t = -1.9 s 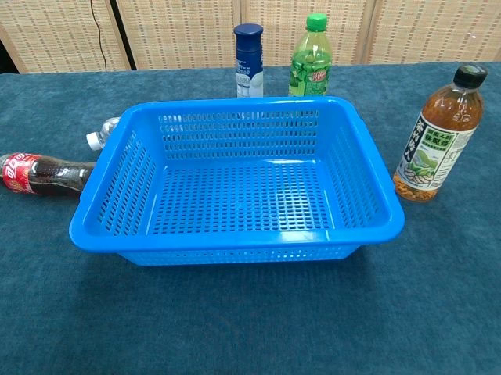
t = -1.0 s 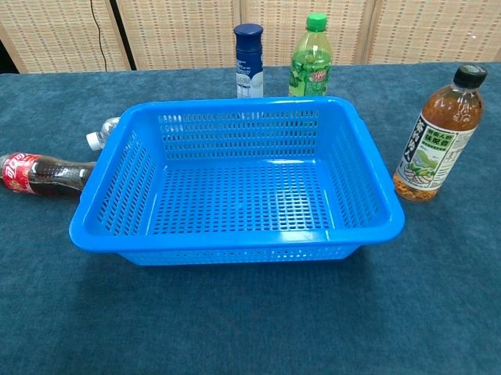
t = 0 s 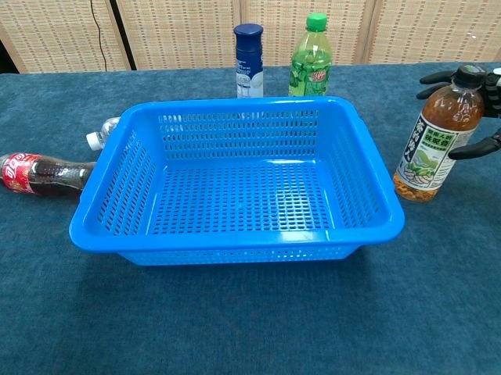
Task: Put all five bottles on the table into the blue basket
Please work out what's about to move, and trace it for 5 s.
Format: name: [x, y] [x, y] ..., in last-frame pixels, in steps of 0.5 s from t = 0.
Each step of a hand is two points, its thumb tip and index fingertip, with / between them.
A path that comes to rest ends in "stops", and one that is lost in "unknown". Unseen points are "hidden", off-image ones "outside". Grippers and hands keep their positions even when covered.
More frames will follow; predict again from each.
amber tea bottle with black cap: [438, 138] [454, 89] [437, 31] [358, 58] [336, 138] [330, 175] [321, 181] stops
right robot hand: [450, 155]/[420, 81] [468, 97]/[454, 41] [479, 63]/[474, 17] [323, 117]/[290, 52] [336, 164]/[304, 108] [356, 201]/[301, 115] [392, 106]/[334, 38] [435, 17]/[403, 0] [369, 57]/[370, 5] [312, 77]/[309, 28] [290, 78]/[292, 42]

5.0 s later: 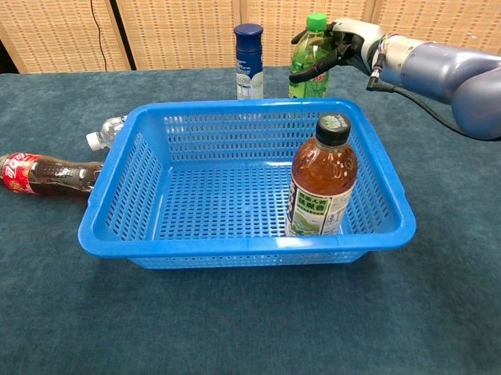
green bottle with green cap: [309, 73] [319, 63] [328, 17] [352, 18] [328, 91] [329, 133] [315, 141] stops
right robot hand: [290, 78]/[292, 42] [294, 57]/[303, 36] outside outside [311, 95]/[296, 58] [349, 124]/[290, 60] [352, 65]/[345, 2] [369, 30]/[366, 0] [319, 41]/[329, 0] [268, 55]/[275, 9] [240, 55]/[247, 25]

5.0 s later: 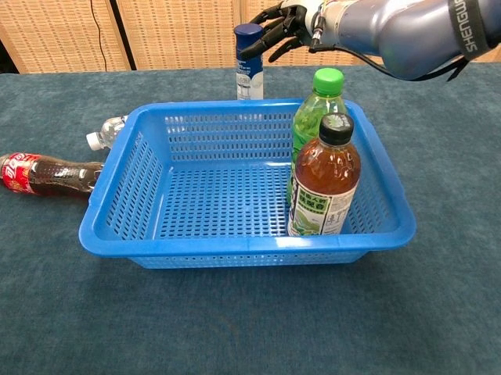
green bottle with green cap: [315, 141] [315, 141] [315, 141] [315, 141] [322, 141] [332, 141] [328, 141] [324, 141] stops
blue and white yogurt bottle: [250, 73] [253, 56] [251, 36] [258, 34] [283, 69] [271, 119] [232, 183] [218, 217] [219, 222] stops
right robot hand: [240, 55]/[247, 25] [243, 31]/[249, 9] [244, 16]/[250, 0] outside [290, 55]/[277, 22] [296, 79]/[263, 30] [316, 51]/[278, 14] outside outside outside outside
left robot hand: outside outside outside outside outside outside outside outside [0, 191]/[45, 109] [16, 203]/[64, 124] [37, 205]/[74, 148]

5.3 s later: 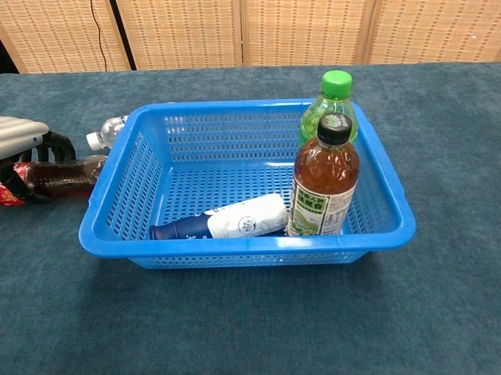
cola bottle with red label: [41, 180] [11, 119] [57, 52] [197, 84] [234, 130] [246, 170] [250, 180] stops
clear water bottle with white cap: [135, 126] [135, 126] [135, 126] [135, 126] [135, 126] [135, 126] [135, 126] [135, 126] [135, 126] [137, 129] [120, 93]
left robot hand: [49, 199]/[72, 162] [16, 142]/[38, 100] [67, 79]/[86, 30] [200, 109]/[220, 64] [235, 134]/[256, 81] [209, 124]/[232, 53] [142, 106]/[158, 36] [122, 135]/[141, 74] [127, 136]/[152, 91] [132, 136]/[154, 107] [126, 102]/[133, 68]

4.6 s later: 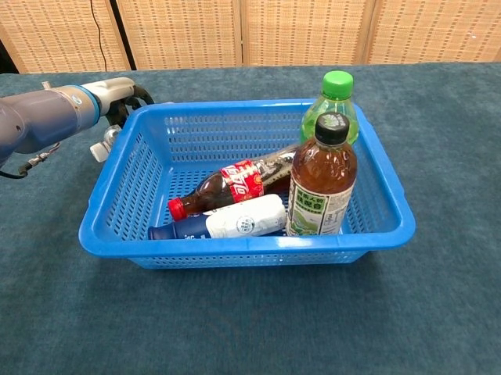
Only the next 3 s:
clear water bottle with white cap: [138, 130] [116, 84] [160, 36] [195, 98] [215, 143] [212, 154] [212, 154]
left robot hand: [132, 137]/[154, 110] [124, 93]/[128, 57] [161, 48]/[149, 11] [196, 114]/[209, 70] [205, 142]/[233, 86] [115, 116]/[137, 35] [9, 103]/[20, 0]

